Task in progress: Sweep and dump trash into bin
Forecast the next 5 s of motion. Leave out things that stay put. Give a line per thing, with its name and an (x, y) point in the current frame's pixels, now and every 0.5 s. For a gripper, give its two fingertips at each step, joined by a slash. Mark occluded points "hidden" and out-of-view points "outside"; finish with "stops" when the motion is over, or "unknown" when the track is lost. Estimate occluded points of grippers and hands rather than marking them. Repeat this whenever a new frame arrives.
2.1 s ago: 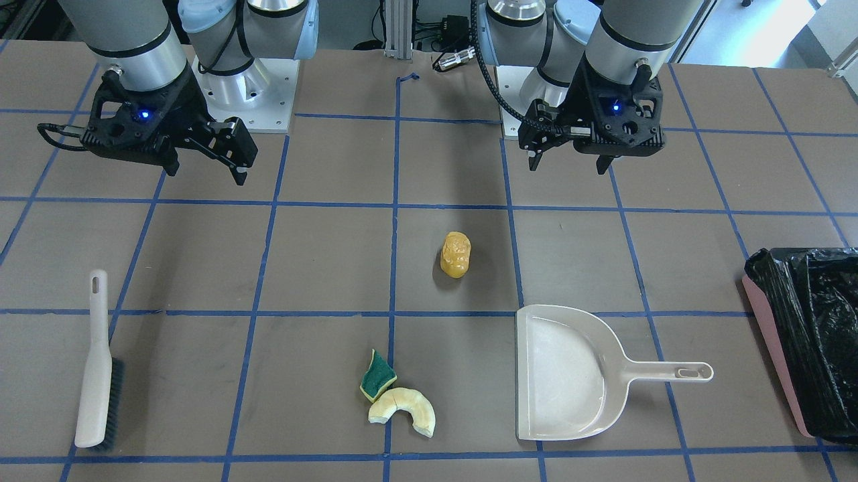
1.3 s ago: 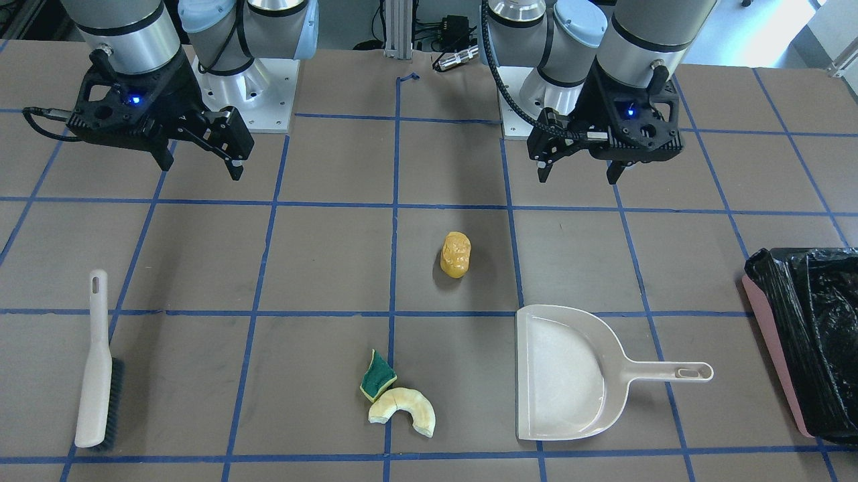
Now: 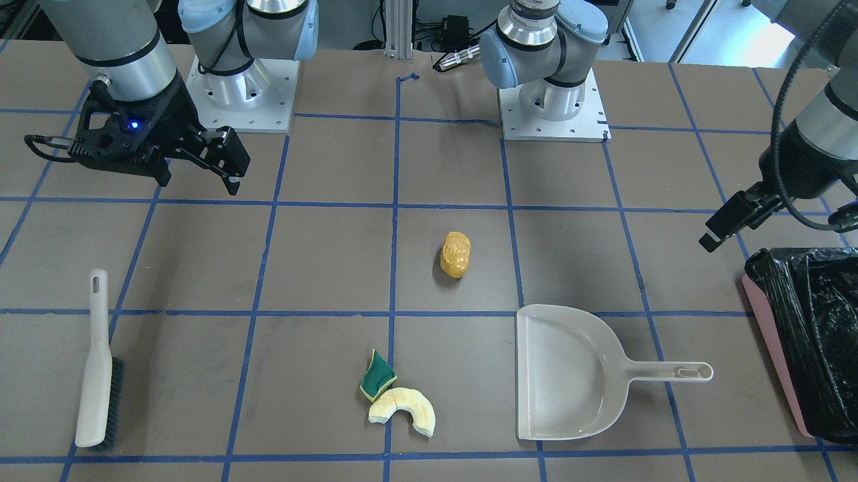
white dustpan: (587, 372) (587, 372) (587, 372) (587, 372) (587, 372) (587, 372) (587, 372) (588, 374) (589, 376) (582, 381) (560, 391)
robot's left gripper: (743, 229)/(703, 250) (748, 267)/(736, 307) (702, 292)/(722, 343) (695, 323)/(719, 381) (681, 327)/(693, 384) (686, 356)/(699, 413) (673, 358)/(685, 413) (664, 341)/(673, 393) (670, 356)/(674, 380) (670, 368)/(674, 387) (647, 378)/(651, 398)
robot's right gripper: (234, 191)/(170, 183) (196, 222)/(131, 221) (149, 268)/(83, 272) (118, 294)/(53, 304) (119, 304)/(60, 316) (120, 305)/(66, 319) (127, 300)/(78, 311) (126, 302)/(81, 309) (123, 303)/(87, 309) (113, 306)/(94, 308) (111, 305)/(95, 307)

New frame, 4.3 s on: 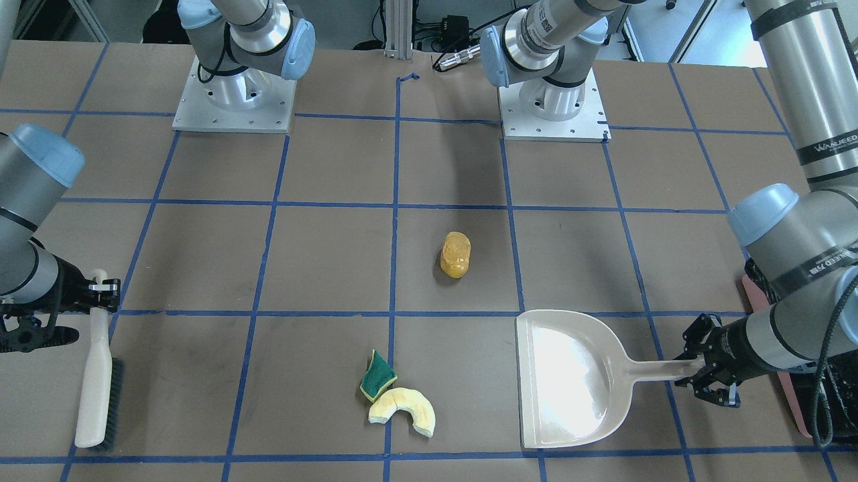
white hand brush: (98, 366) (105, 366) (112, 366) (147, 365) (213, 364) (278, 363) (321, 362) (362, 362) (381, 357) (373, 348) (364, 338)
white dustpan: (590, 378) (567, 388) (545, 398) (527, 401) (514, 398) (500, 395) (490, 392) (480, 389) stops
green and yellow sponge piece: (377, 376) (377, 376) (377, 376) (377, 376) (377, 376) (377, 376) (389, 372) (401, 367) (419, 370) (443, 383) (467, 396)
pale yellow curved slice: (404, 408) (404, 408) (404, 408) (404, 408) (404, 408) (404, 408) (412, 408) (420, 407) (427, 407) (431, 407) (436, 407)
robot's left gripper: (672, 364)/(676, 384) (656, 374)/(661, 394) (629, 379)/(634, 400) (610, 380)/(614, 401) (589, 376)/(593, 396) (580, 372)/(583, 392) (572, 371)/(575, 391) (562, 369)/(564, 389) (553, 368)/(555, 388) stops
robot's right gripper: (115, 305)/(94, 308) (112, 306)/(97, 308) (112, 304)/(96, 304) (168, 305)/(152, 305) (243, 302)/(228, 301) (298, 302)/(284, 301) (339, 305)/(324, 305) (377, 299)/(363, 298) (411, 293)/(397, 292) (414, 288)/(400, 287) (398, 266)/(384, 265)

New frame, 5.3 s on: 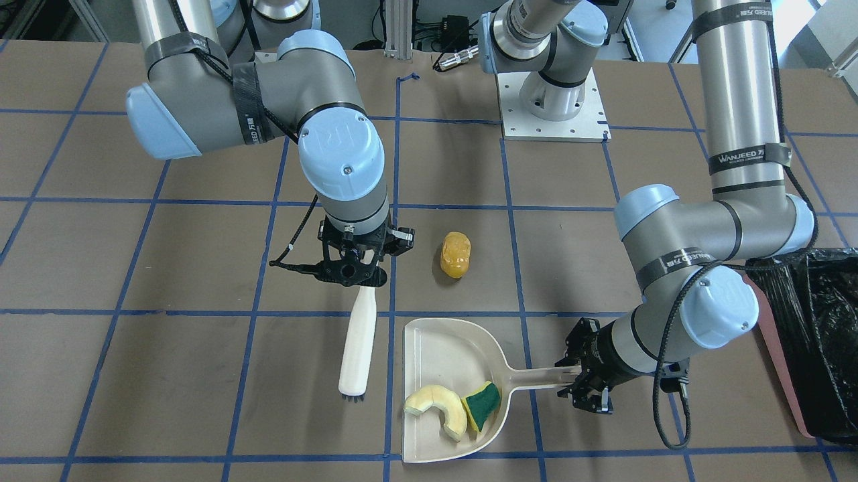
white hand brush: (359, 332) (350, 300) (340, 267) (341, 254) (345, 248) (355, 241) (367, 235) (393, 233) (430, 233) (464, 233) (451, 228)
white dustpan: (473, 387) (490, 390) (507, 393) (535, 369) (567, 337) (564, 303) (553, 270) (543, 258) (534, 261) (526, 264) (527, 262)
yellow-brown potato: (456, 254) (456, 254) (456, 254) (456, 254) (456, 254) (456, 254) (456, 254) (464, 252) (478, 248) (493, 245) (503, 242)
green and yellow sponge piece: (481, 404) (499, 407) (516, 410) (543, 387) (572, 355) (570, 321) (560, 286) (551, 274) (542, 278) stops
pale yellow curved slice: (438, 407) (455, 409) (472, 412) (500, 388) (532, 357) (530, 323) (521, 288) (513, 276) (505, 282) stops
robot's left gripper: (557, 366)/(560, 395) (560, 372)/(562, 392) (585, 374)/(588, 394) (650, 364)/(655, 384) (657, 331)/(661, 349) (656, 279)/(658, 295) (635, 244)/(636, 259) (623, 259)/(627, 274) (611, 261)/(615, 276) (600, 249)/(603, 264) (592, 252)/(593, 266)
robot's right gripper: (381, 254)/(366, 252) (366, 219)/(351, 217) (359, 197)/(345, 195) (362, 189)/(348, 186) (367, 186)/(354, 183) (373, 182)/(360, 179) (384, 174)/(371, 172) (415, 182)/(403, 179) (447, 184)/(435, 181) (481, 184)/(469, 183) (497, 183)/(484, 181)

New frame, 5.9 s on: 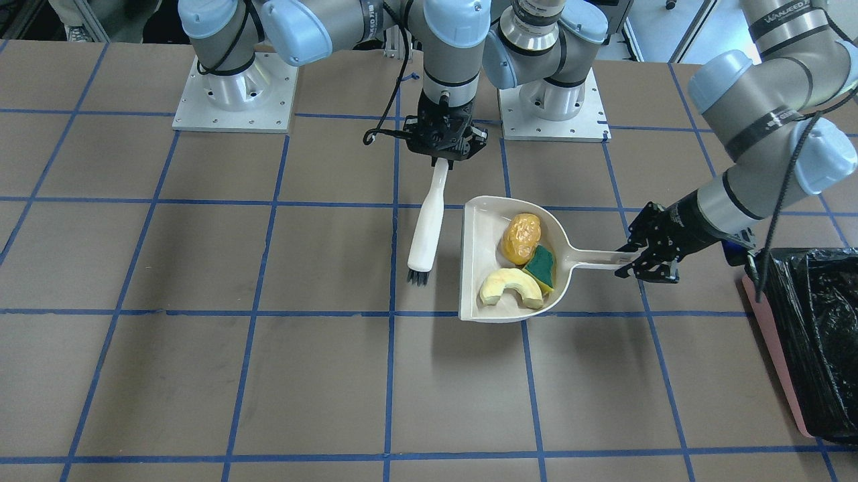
white hand brush: (428, 221) (335, 272) (242, 320) (151, 328) (115, 360) (105, 363) (101, 359) (97, 355) (103, 351) stops
white dustpan: (528, 260) (591, 284) (656, 309) (753, 330) (824, 334) (842, 324) (849, 310) (855, 297) hidden hidden hidden
yellow-brown potato: (520, 237) (578, 258) (638, 279) (729, 297) (802, 300) hidden hidden hidden hidden (821, 327) (821, 317)
green and yellow sponge piece: (540, 268) (603, 290) (668, 311) (765, 329) (838, 328) hidden hidden hidden hidden hidden hidden
pale yellow curved slice: (511, 285) (577, 312) (644, 338) (747, 360) (823, 361) hidden hidden hidden hidden (843, 365) (834, 360)
robot's left gripper: (613, 258)/(615, 274) (671, 283)/(677, 300) (746, 292)/(754, 310) (842, 302)/(853, 322) outside outside outside outside outside outside outside
robot's right gripper: (448, 165)/(435, 162) (385, 211)/(371, 209) (262, 252)/(246, 251) (173, 264)/(156, 264) (138, 300)/(121, 300) (128, 306)/(113, 305) (128, 298)/(112, 298) (121, 295)/(105, 295) (125, 293)/(110, 293) (130, 292)/(115, 292) (124, 297)/(109, 297)

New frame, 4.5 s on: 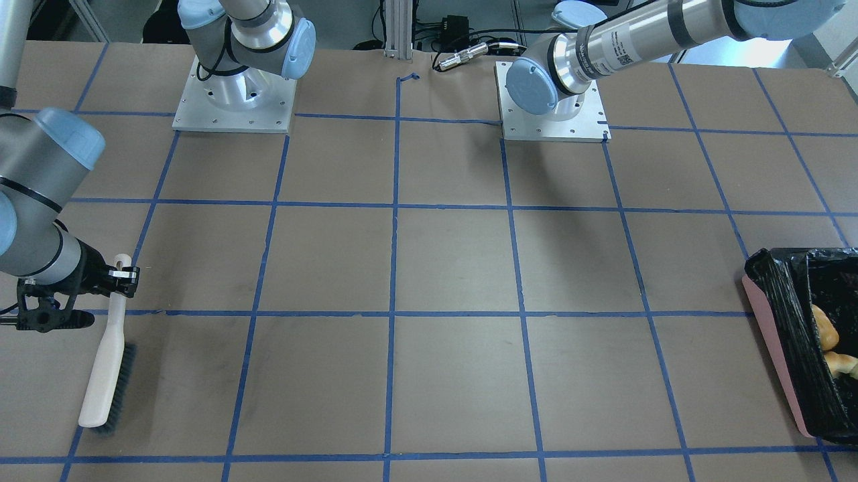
white dustpan: hidden hidden hidden hidden (803, 289) (764, 301) (691, 341) (618, 380) (602, 381) (590, 381) (587, 378)
yellow-brown potato: (821, 328) (821, 318) (821, 308) hidden hidden hidden hidden (821, 305) hidden hidden hidden
pale yellow curved slice: (843, 366) (835, 360) (826, 355) (824, 353) (824, 353) (824, 353) hidden hidden hidden hidden hidden
robot's left gripper: outside outside outside outside outside outside (774, 338)/(775, 358) (719, 381)/(721, 402) (692, 382)/(695, 403) (680, 367)/(683, 387) (672, 363)/(676, 382)
robot's right gripper: (130, 291)/(115, 292) (124, 297)/(108, 298) (129, 296)/(113, 296) (128, 297)/(112, 297) (135, 298)/(100, 297) (125, 301)/(72, 299) (118, 282)/(56, 280) (124, 249)/(59, 248) (159, 209)/(93, 208) (205, 197)/(141, 199) (221, 184)/(157, 185)

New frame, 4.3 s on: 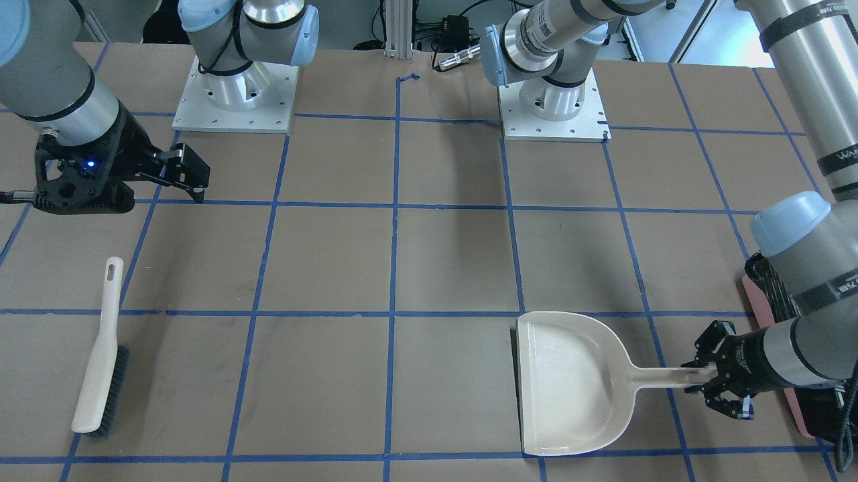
robot's left gripper: (683, 370)/(687, 390) (674, 366)/(678, 386) (671, 359)/(675, 379) (672, 358)/(677, 382) (687, 349)/(698, 391) (741, 345)/(763, 404) (764, 304)/(761, 355) (758, 263)/(721, 296) (710, 213)/(645, 224) (667, 167)/(601, 166) (630, 165)/(566, 159)
robot's right gripper: (199, 198)/(134, 199) (208, 188)/(142, 188) (239, 185)/(175, 185) (240, 186)/(176, 183) (253, 187)/(191, 180) (254, 199)/(191, 190) (249, 202)/(186, 191) stops

